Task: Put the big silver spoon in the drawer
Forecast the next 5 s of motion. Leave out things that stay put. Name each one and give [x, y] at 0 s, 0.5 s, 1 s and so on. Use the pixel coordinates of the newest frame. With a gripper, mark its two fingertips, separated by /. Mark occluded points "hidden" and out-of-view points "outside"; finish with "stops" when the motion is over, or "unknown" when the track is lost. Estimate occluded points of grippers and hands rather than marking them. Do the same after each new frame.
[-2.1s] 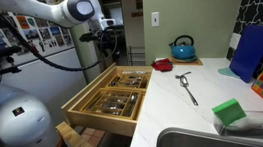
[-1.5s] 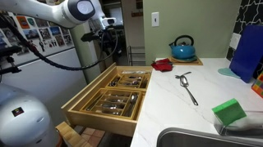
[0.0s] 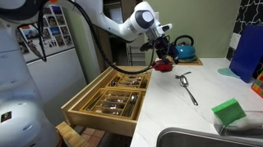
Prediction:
big silver spoon: [188, 89] [188, 89] [188, 89] [188, 89] [188, 89] [188, 89] [187, 87] [184, 83] [170, 77] [149, 77] [140, 80]
gripper: [178, 63]/[168, 64] [182, 66]/[173, 67] [183, 68]/[173, 68] [185, 72]/[176, 72] [186, 76]/[177, 75] [186, 78]/[182, 78] [185, 77]/[184, 77] [184, 71]/[184, 71] [169, 65]/[168, 65] [151, 67]/[150, 67] [142, 69]/[142, 69]

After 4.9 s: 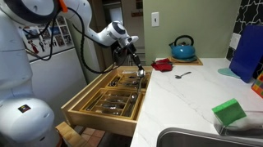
big silver spoon: [140, 80] [139, 81] [130, 90] [127, 96] [128, 98] [130, 100] [130, 101] stops
gripper: [142, 69]/[142, 69] [142, 70]/[141, 70] [134, 79]/[134, 79] [132, 86]/[132, 86] [133, 87]/[133, 86] [134, 86]/[134, 86] [135, 90]/[135, 90] [135, 92]/[136, 92] [136, 93]/[136, 93] [135, 92]/[135, 91] [132, 85]/[132, 83]

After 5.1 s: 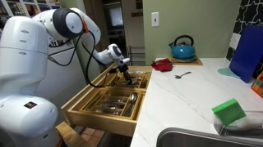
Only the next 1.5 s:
gripper: [131, 84]/[132, 82] [127, 82]/[127, 80] [124, 82]/[123, 80] [124, 83]/[119, 82]

